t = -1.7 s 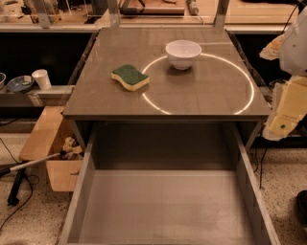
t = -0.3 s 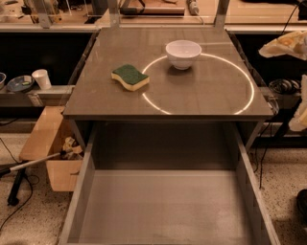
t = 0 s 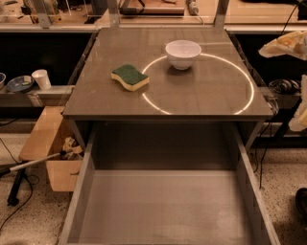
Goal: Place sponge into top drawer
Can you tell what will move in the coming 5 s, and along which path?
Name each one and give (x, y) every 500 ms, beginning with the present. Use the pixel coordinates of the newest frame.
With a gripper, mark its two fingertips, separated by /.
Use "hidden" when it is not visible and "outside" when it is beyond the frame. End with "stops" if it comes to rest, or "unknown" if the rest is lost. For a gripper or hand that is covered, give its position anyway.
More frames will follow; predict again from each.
robot gripper: (260, 53)/(291, 127) (259, 50)/(295, 124) (259, 46)/(296, 120) (259, 42)/(295, 115) (265, 38)/(299, 110) (266, 28)/(289, 99) (262, 24)/(282, 95) (255, 24)/(274, 94) (241, 23)/(262, 93) (231, 24)/(252, 93) (230, 25)/(252, 94)

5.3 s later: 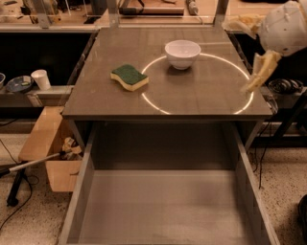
robot gripper: (223, 25)/(243, 90) (209, 21)/(228, 87) (189, 16)/(208, 82) (174, 16)/(196, 83) (169, 15)/(191, 83) (152, 15)/(179, 83) (144, 15)/(172, 84) (139, 17)/(170, 84) (135, 19)/(166, 84) (131, 21)/(162, 84) (128, 23)/(156, 84)

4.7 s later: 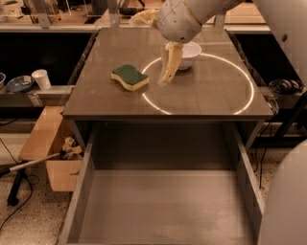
robot gripper: (130, 22)/(161, 84) (127, 23)/(153, 83) (127, 25)/(153, 82) (131, 29)/(155, 81) (134, 32)/(157, 80) (132, 31)/(154, 80) (123, 31)/(145, 79) (118, 32)/(143, 81) (117, 37)/(142, 84) (117, 45)/(142, 89) (115, 45)/(140, 89)

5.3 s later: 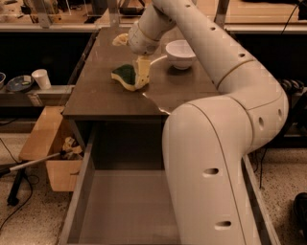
green and yellow sponge: (130, 78) (128, 74) (126, 71) (123, 68) (123, 68) (123, 68) (125, 66) (132, 63) (135, 61) (137, 58) (141, 56)
robot gripper: (114, 43)/(138, 87) (115, 50)/(133, 83) (117, 57)/(128, 79) (119, 63)/(124, 74) (120, 66)/(123, 73) (120, 65)/(124, 72) (123, 62)/(126, 70) (130, 58)/(132, 66) (133, 55)/(135, 62) (137, 53)/(139, 59) (141, 51)/(143, 58)

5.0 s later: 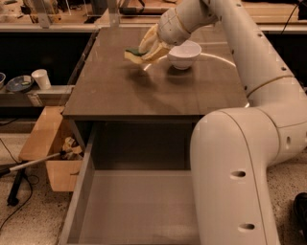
green and yellow sponge: (141, 56) (146, 59) (152, 61) (158, 67) (163, 78) (166, 81) (171, 84) (176, 89) (180, 94) (186, 102) (191, 111)
robot gripper: (141, 51)/(143, 58) (147, 53)/(149, 61) (153, 56)/(154, 63) (158, 61)/(159, 69) (162, 72)/(163, 80) (165, 74)/(166, 83) (170, 78)/(172, 87) (175, 83)/(176, 93) (179, 89)/(180, 99) (184, 97)/(184, 108) (189, 106)/(189, 117)

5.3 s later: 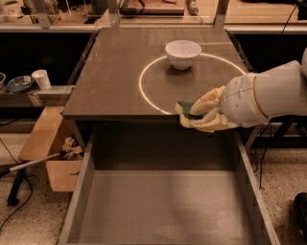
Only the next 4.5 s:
green and yellow sponge: (194, 117) (191, 114) (200, 119) (209, 125) (209, 133) (208, 145) (203, 154) (194, 162) (190, 166) (192, 165)
robot gripper: (192, 112)/(191, 123) (188, 109)/(188, 121) (198, 115)/(197, 126) (208, 121)/(206, 132) (207, 130)/(206, 141) (207, 141)/(205, 153) (201, 151)/(199, 162) (191, 159)/(189, 170) (188, 162)/(186, 173) (190, 160)/(188, 171)

